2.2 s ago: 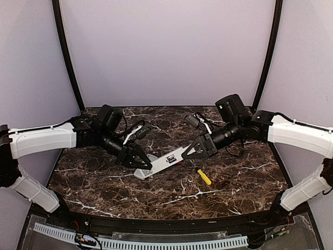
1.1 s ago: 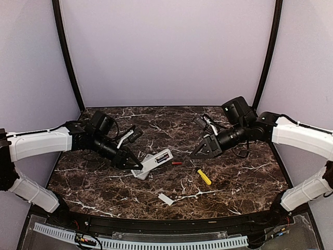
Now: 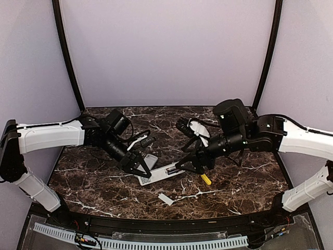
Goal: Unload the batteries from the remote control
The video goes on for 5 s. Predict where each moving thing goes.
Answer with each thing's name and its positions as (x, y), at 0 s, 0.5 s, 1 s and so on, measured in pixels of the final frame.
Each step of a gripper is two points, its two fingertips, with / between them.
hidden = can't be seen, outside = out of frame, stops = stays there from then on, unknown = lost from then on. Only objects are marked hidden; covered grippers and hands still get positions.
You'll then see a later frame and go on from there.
white remote with open battery compartment: (162, 173) (159, 177) (159, 178) (158, 179) (162, 174) (169, 173) (170, 181) (166, 175) (165, 169) stops
robot's left gripper: (150, 175)/(150, 176) (149, 178)/(148, 179) (148, 179)/(148, 179) (148, 179)/(148, 180) (132, 144)/(138, 156) (111, 118)/(127, 124) (100, 113)/(118, 117) stops
robot's right gripper: (176, 167)/(183, 151) (167, 186)/(169, 164) (168, 185)/(167, 165) (169, 185)/(167, 173) (172, 179)/(174, 168) (173, 186)/(179, 180) (171, 187)/(178, 183) (166, 182)/(173, 178) (163, 176)/(170, 172) (162, 175)/(176, 168) (186, 162)/(201, 160)

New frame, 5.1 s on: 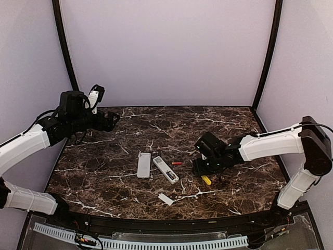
yellow screwdriver: (201, 173) (201, 173) (201, 173) (202, 167) (187, 144) (173, 137) (171, 139) (172, 138) (172, 136) (170, 126) (166, 113)
robot's left gripper: (101, 113)/(119, 117) (102, 114)/(120, 118) (102, 114)/(120, 118) (105, 115)/(122, 119) (138, 119)/(148, 117) (154, 119)/(160, 113) (158, 122)/(160, 119) (160, 123)/(161, 122) (161, 122)/(161, 122) (152, 103)/(153, 103) (146, 98)/(146, 98)
robot's right gripper: (193, 171)/(207, 168) (199, 174)/(208, 173) (200, 176)/(208, 175) (202, 171)/(205, 171) (187, 146)/(190, 144) (174, 142)/(176, 140) (174, 144)/(177, 141) (174, 144)/(177, 141) (175, 143)/(179, 140) (172, 132)/(186, 127) (168, 119)/(172, 119)

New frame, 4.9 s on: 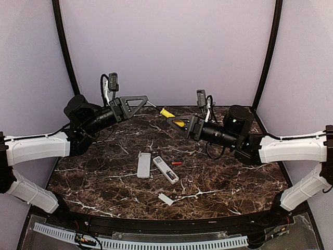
yellow screwdriver: (166, 114) (166, 113) (165, 111) (174, 111) (183, 111) (188, 115) (192, 122) (194, 128) (192, 128) (190, 127) (190, 126)
robot's left gripper: (147, 98)/(147, 98) (145, 97)/(145, 97) (144, 96)/(144, 96) (144, 96)/(144, 96) (149, 113)/(151, 111) (154, 150)/(161, 144) (159, 160)/(169, 153) (155, 167)/(167, 161) (155, 166)/(168, 160) (155, 167)/(168, 162) (158, 163)/(171, 159)
robot's right gripper: (168, 120)/(173, 120) (168, 116)/(170, 116) (168, 115)/(169, 115) (168, 115)/(168, 114) (180, 111)/(182, 111) (188, 126)/(191, 126) (193, 129)/(196, 129) (193, 131)/(196, 130) (191, 130)/(195, 129) (190, 129)/(193, 129) (189, 128)/(192, 128)

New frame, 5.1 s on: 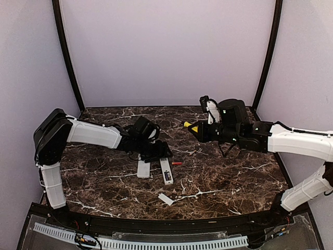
yellow screwdriver: (189, 126) (189, 127) (189, 127) (189, 137) (187, 154) (183, 165) (176, 171) (175, 171) (174, 169) (175, 170) (176, 171)
robot's left gripper: (159, 159)/(172, 155) (160, 159)/(173, 156) (165, 158)/(176, 155) (163, 154)/(173, 152) (158, 161)/(165, 160) (160, 161)/(166, 160) (162, 163)/(166, 162) (163, 165)/(166, 165) stops
robot's right gripper: (189, 128)/(192, 127) (189, 128)/(192, 128) (189, 129)/(192, 129) (194, 132)/(197, 132) (195, 150)/(198, 149) (183, 170)/(186, 170) (177, 173)/(181, 173) (174, 173)/(178, 173) (173, 170)/(177, 171) (174, 171)/(178, 172) (178, 172)/(181, 173)

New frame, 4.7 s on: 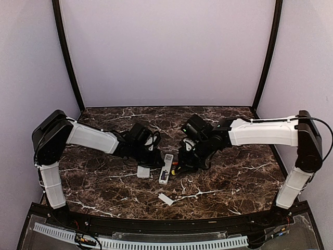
yellow screwdriver: (176, 171) (176, 171) (179, 167) (187, 153) (201, 148) (204, 148) (204, 148) (203, 149) (197, 149) (186, 158) (182, 162)
red battery: (177, 163) (178, 163) (178, 164) (178, 164) (178, 164) (179, 164) (184, 168) (190, 173) stops
robot's left gripper: (163, 165)/(165, 165) (163, 165)/(164, 165) (164, 164)/(165, 164) (164, 162)/(168, 162) (168, 155)/(175, 155) (168, 161)/(175, 161) (173, 163)/(179, 163) (175, 162)/(182, 163) (164, 155)/(171, 159) (151, 167)/(157, 173) (151, 170)/(158, 176)
robot's right gripper: (176, 172)/(180, 172) (179, 172)/(182, 174) (176, 168)/(179, 170) (188, 154)/(191, 156) (202, 148)/(205, 150) (205, 149)/(208, 150) (205, 149)/(208, 151) (204, 150)/(207, 151) (199, 150)/(202, 150) (187, 159)/(189, 159) (183, 163)/(186, 163)

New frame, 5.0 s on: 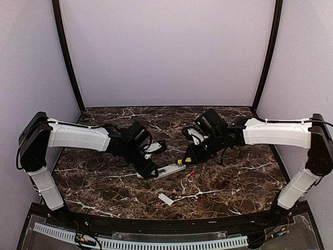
robot's right gripper: (183, 163)/(186, 162) (180, 167)/(183, 166) (179, 168)/(182, 167) (178, 167)/(181, 167) (181, 168)/(183, 168) (175, 165)/(176, 166) (183, 164)/(186, 164) (183, 167)/(185, 167) stops

